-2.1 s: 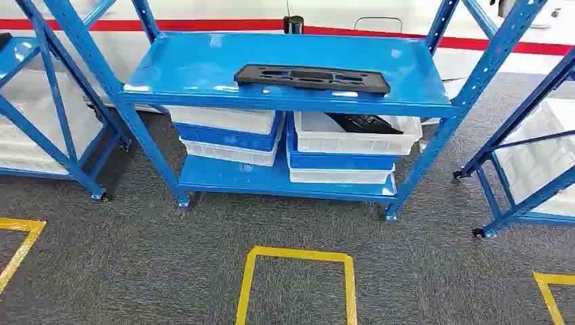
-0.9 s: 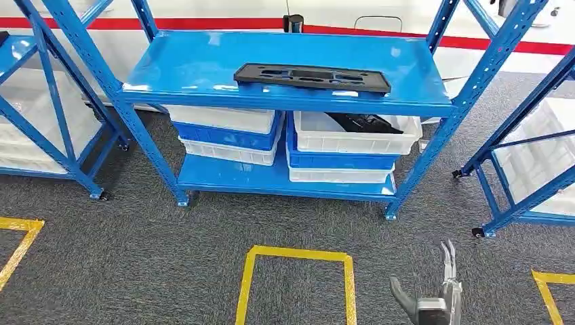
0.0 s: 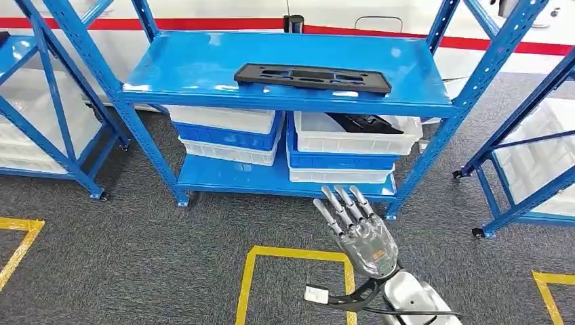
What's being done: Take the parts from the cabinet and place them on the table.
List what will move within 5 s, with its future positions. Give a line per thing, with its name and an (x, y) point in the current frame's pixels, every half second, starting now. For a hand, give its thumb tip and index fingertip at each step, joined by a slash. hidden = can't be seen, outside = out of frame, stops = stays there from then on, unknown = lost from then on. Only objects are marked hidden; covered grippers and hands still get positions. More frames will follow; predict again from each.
black license plate holder: (312, 78) (313, 80) (296, 82) (312, 94) (299, 101) (315, 118) (336, 131) (355, 144) stops
right robot hand: (340, 239)/(315, 201) (339, 239)/(315, 202) (337, 242)/(314, 207) (332, 246)/(308, 209) (333, 245)/(310, 207) (333, 242)/(311, 205) (329, 238)/(309, 200) (323, 234)/(305, 196) (324, 228)/(309, 190) (335, 211)/(321, 172) (341, 194)/(329, 155)
left robot hand: outside outside outside outside outside outside outside (236, 299)/(225, 292) (238, 296)/(226, 291) (244, 290)/(229, 290) (255, 295)/(236, 292)

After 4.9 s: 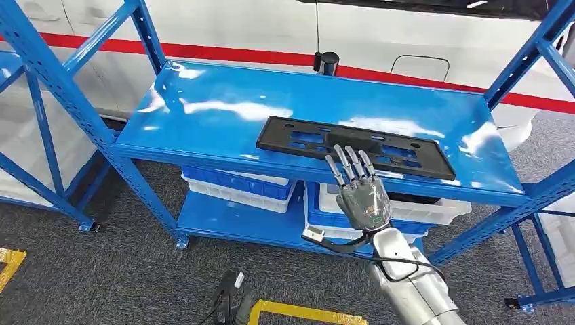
black license plate holder: (354, 146) (354, 146) (354, 146) (356, 145) (361, 143) (364, 143) (377, 145) (394, 142) (395, 114) (341, 91) (274, 159)
right robot hand: (340, 196)/(328, 157) (345, 188)/(335, 147) (347, 170)/(341, 127) (353, 160)/(349, 114) (364, 155)/(361, 117) (377, 155)/(377, 135) (392, 157)/(392, 143) (404, 156)/(406, 142) (410, 139)/(416, 123) (379, 133)/(377, 114) (344, 188)/(339, 167)
left robot hand: (252, 294)/(234, 291) (267, 300)/(244, 298) (277, 304)/(254, 301) (281, 305)/(259, 300) (285, 306)/(264, 300) (291, 307)/(269, 302) (296, 310)/(274, 304) (299, 311)/(278, 304) (295, 306)/(278, 297) (288, 303)/(269, 295) (271, 292)/(252, 288)

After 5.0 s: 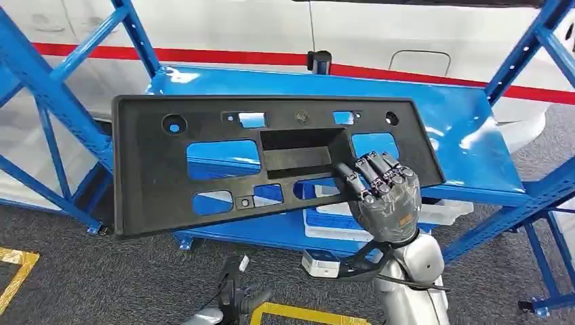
black license plate holder: (274, 159) (287, 135) (295, 138) (287, 135) (278, 140) (267, 147) (262, 153) (260, 153) (262, 153) stops
right robot hand: (344, 188)/(339, 167) (360, 187)/(358, 168) (364, 192)/(364, 173) (357, 192)/(359, 174) (349, 193)/(353, 176) (338, 196)/(340, 180) (335, 199)/(337, 182) stops
left robot hand: (271, 292)/(252, 288) (259, 288)/(239, 284) (252, 287)/(231, 284) (249, 288)/(227, 285) (247, 289)/(225, 287) (244, 290)/(223, 288) (241, 291)/(221, 289) (238, 294)/(221, 290) stops

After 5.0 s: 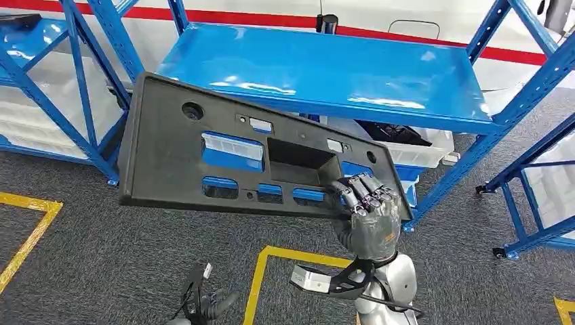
black license plate holder: (265, 156) (261, 157) (266, 170) (265, 169) (260, 166) (256, 165) (257, 164) (261, 159) (266, 159) (262, 158) (262, 154)
right robot hand: (334, 200)/(334, 184) (331, 199)/(329, 184) (332, 210)/(332, 194) (330, 209)/(330, 193) (326, 207)/(326, 191) (322, 205)/(323, 189) (323, 204)/(324, 189) (325, 201)/(326, 185) (328, 199)/(328, 183) (322, 196)/(322, 180) (322, 193)/(322, 178)
left robot hand: (236, 294)/(221, 290) (233, 300)/(217, 295) (228, 305)/(214, 299) (222, 308)/(207, 303) (220, 308)/(203, 304) (230, 303)/(210, 302) (228, 300)/(210, 298) (227, 298)/(212, 296) (225, 295)/(207, 296) stops

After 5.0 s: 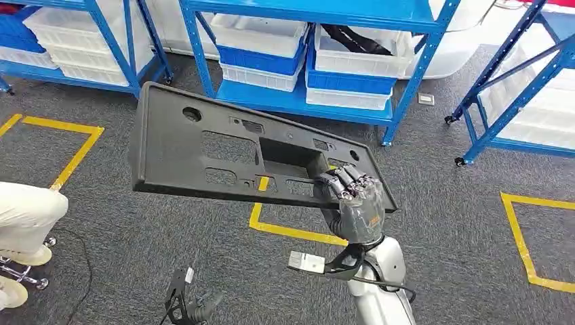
black license plate holder: (262, 154) (261, 152) (264, 143) (263, 144) (258, 142) (254, 138) (255, 132) (282, 116) (304, 104) (304, 110) (307, 115)
right robot hand: (322, 193)/(322, 178) (321, 192)/(321, 176) (324, 187)/(325, 170) (321, 187)/(321, 171) (317, 188)/(317, 171) (313, 189)/(314, 170) (310, 191)/(315, 168) (314, 199)/(330, 166) (319, 205)/(342, 165) (322, 205)/(343, 166) (333, 201)/(348, 165)
left robot hand: (222, 295)/(206, 295) (220, 294)/(205, 294) (217, 294)/(200, 294) (216, 297)/(199, 296) (213, 299)/(194, 300) (209, 301)/(189, 304) (206, 303)/(185, 307) (205, 303)/(186, 305) stops

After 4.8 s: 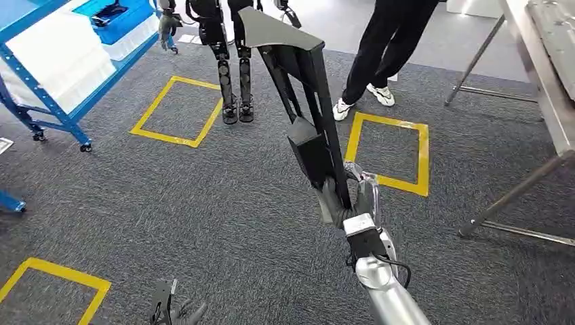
black license plate holder: (306, 114) (308, 116) (314, 116) (331, 117) (340, 125) (366, 128) (392, 132) (418, 134) (446, 133) (458, 140) (451, 138)
right robot hand: (324, 207)/(345, 168) (345, 191)/(353, 162) (365, 178)/(364, 157) (375, 177)/(377, 156) (375, 176)/(377, 156) (395, 170)/(396, 151) (415, 163)/(415, 146) (436, 157)/(435, 140) (455, 151)/(458, 135) (464, 154)/(467, 138) (457, 153)/(461, 136)
left robot hand: (205, 304)/(189, 301) (205, 308)/(189, 304) (204, 310)/(187, 307) (200, 309)/(183, 306) (201, 310)/(184, 306) (201, 299)/(184, 296) (201, 289)/(184, 286) (202, 281)/(185, 279) stops

